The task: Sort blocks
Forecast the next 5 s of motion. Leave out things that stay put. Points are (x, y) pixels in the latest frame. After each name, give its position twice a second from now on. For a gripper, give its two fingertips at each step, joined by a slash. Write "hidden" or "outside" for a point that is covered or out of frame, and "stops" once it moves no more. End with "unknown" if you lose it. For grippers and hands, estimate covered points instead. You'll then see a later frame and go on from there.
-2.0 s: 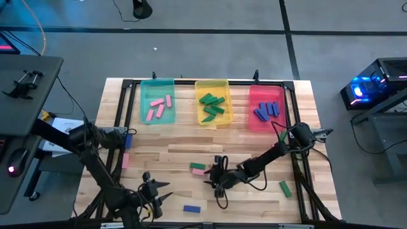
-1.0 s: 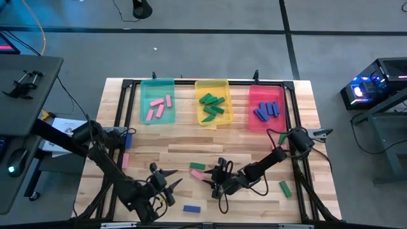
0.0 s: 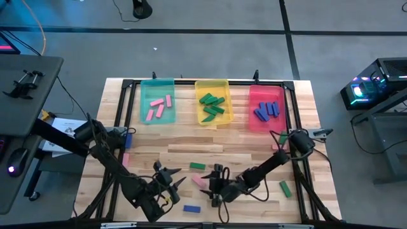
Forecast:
pink block: (199, 181) (199, 181) (201, 182) (203, 184) hidden hidden hidden hidden hidden hidden (153, 94)
robot's left gripper: (182, 170)/(186, 177) (182, 170)/(186, 177) (183, 179)/(186, 187) (199, 178)/(201, 189) (202, 181)/(203, 187) (189, 167)/(190, 170) (156, 110)/(159, 112) (155, 101)/(157, 102) (152, 98)/(158, 101) (158, 97)/(165, 101) (146, 151)/(149, 153)
robot's right gripper: (200, 189)/(201, 178) (202, 185)/(203, 178) (207, 180)/(207, 177) (208, 184)/(207, 181) (208, 185)/(207, 182) (214, 175)/(214, 167) (214, 165)/(215, 158) (215, 170)/(216, 163) (214, 173)/(216, 165) (215, 175)/(216, 167) (211, 173)/(212, 165)

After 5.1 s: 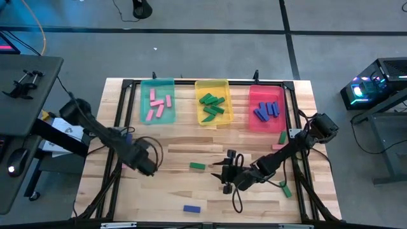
pink block: (125, 160) (125, 160) (125, 160) hidden (166, 167) stops
blue block: (128, 141) (128, 141) (128, 141) (128, 141) hidden (128, 141) (134, 143) (142, 146) hidden hidden (151, 149)
robot's left gripper: (133, 156)/(135, 158) (127, 156)/(127, 156) (122, 159)/(122, 159) (142, 163)/(142, 163) (129, 146)/(129, 146) (128, 143)/(128, 143) (127, 144)/(127, 144) (163, 144)/(163, 144) (146, 143)/(147, 147) (146, 139)/(146, 149) (157, 148)/(156, 150)
robot's right gripper: (211, 173)/(212, 164) (211, 172)/(212, 164) (211, 174)/(212, 166) (211, 174)/(211, 165) (210, 174)/(211, 166) (211, 175)/(211, 167) (211, 176)/(212, 168) (211, 176)/(212, 168) (211, 176)/(212, 168) (212, 177)/(212, 169) (228, 192)/(227, 184)

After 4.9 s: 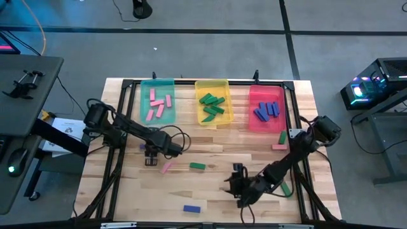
blue block: (146, 148) (171, 156) (196, 165) (220, 168) (238, 146) hidden (269, 109) stops
robot's left gripper: (150, 145)/(150, 150) (189, 152)/(190, 154) (218, 168)/(218, 171) (218, 170)/(217, 174) (207, 157)/(208, 166) (193, 157)/(196, 165) (186, 159)/(189, 166) (187, 162)/(190, 169) (192, 166)/(195, 174) (195, 164)/(198, 172) (212, 182)/(212, 191)
robot's right gripper: (224, 189)/(223, 181) (225, 176)/(226, 169) (212, 173)/(213, 164) (209, 176)/(211, 168) (237, 148)/(238, 145) (260, 115)/(262, 113) (268, 111)/(274, 107) (271, 116)/(278, 111) (265, 169)/(268, 163) (279, 183)/(285, 179) (281, 186)/(287, 182)

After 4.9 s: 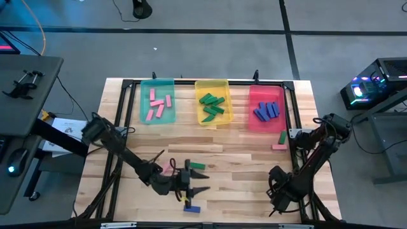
green block: hidden hidden (250, 187) (233, 184) (227, 185) (227, 187) (226, 188) (213, 123) hidden hidden hidden
robot's left gripper: (209, 178)/(210, 187) (220, 197)/(218, 206) (223, 196)/(221, 205) (228, 190)/(226, 199) (231, 185)/(229, 197) (233, 184)/(231, 196) (233, 190)/(232, 194) (219, 134)/(221, 137) (208, 103)/(210, 105) (207, 100)/(210, 107) (206, 108)/(208, 118)
robot's right gripper: (281, 186)/(287, 182) (280, 187)/(286, 183) (250, 185)/(251, 183) (231, 186)/(232, 183) (225, 186)/(225, 183) (226, 189)/(226, 186) (225, 189)/(225, 185) (241, 192)/(241, 182) (240, 177)/(242, 170) (250, 166)/(253, 160) (271, 152)/(272, 145)

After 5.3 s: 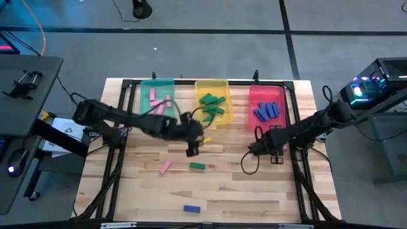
pink block: (279, 147) (279, 147) (269, 151) (244, 158) (219, 166) (203, 170) hidden hidden hidden (155, 106) (155, 106)
robot's left gripper: (201, 128)/(203, 138) (198, 147)/(200, 159) (187, 156)/(190, 167) (194, 170)/(195, 181) (206, 162)/(208, 174) (209, 164)/(210, 170) (176, 129)/(178, 132) (153, 109)/(155, 111) (153, 106)/(157, 108) (148, 98)/(155, 103) (158, 115)/(163, 121)
robot's right gripper: (278, 149)/(278, 142) (276, 152)/(276, 145) (266, 155)/(266, 153) (211, 170)/(211, 167) (205, 172)/(204, 168) (203, 171)/(202, 167) (208, 174)/(207, 164) (210, 175)/(209, 165) (211, 174)/(211, 164) (202, 185)/(200, 176) (187, 197)/(184, 188)

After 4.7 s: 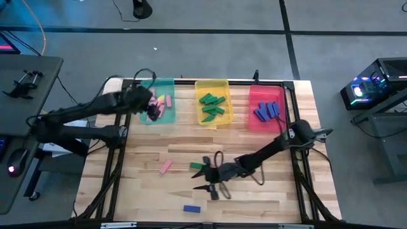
blue block: (192, 209) hidden hidden hidden (197, 197) hidden hidden hidden hidden (266, 108) (267, 111)
robot's left gripper: (150, 100)/(157, 106) (165, 125)/(169, 132) (175, 149)/(178, 157) (187, 171)/(190, 179) (187, 171)/(190, 179) (186, 173)/(189, 181) (185, 175)/(188, 183) (186, 171)/(189, 179) (190, 164)/(194, 171) (190, 164)/(193, 172) (185, 162)/(189, 169)
robot's right gripper: (194, 188)/(192, 179) (187, 208)/(184, 199) (187, 207)/(186, 197) (188, 199)/(189, 189) (191, 201)/(193, 192) (201, 194)/(202, 189) (214, 180)/(214, 177) (255, 127)/(258, 124) (266, 107)/(269, 105) (269, 112)/(276, 108) (269, 138)/(274, 134)

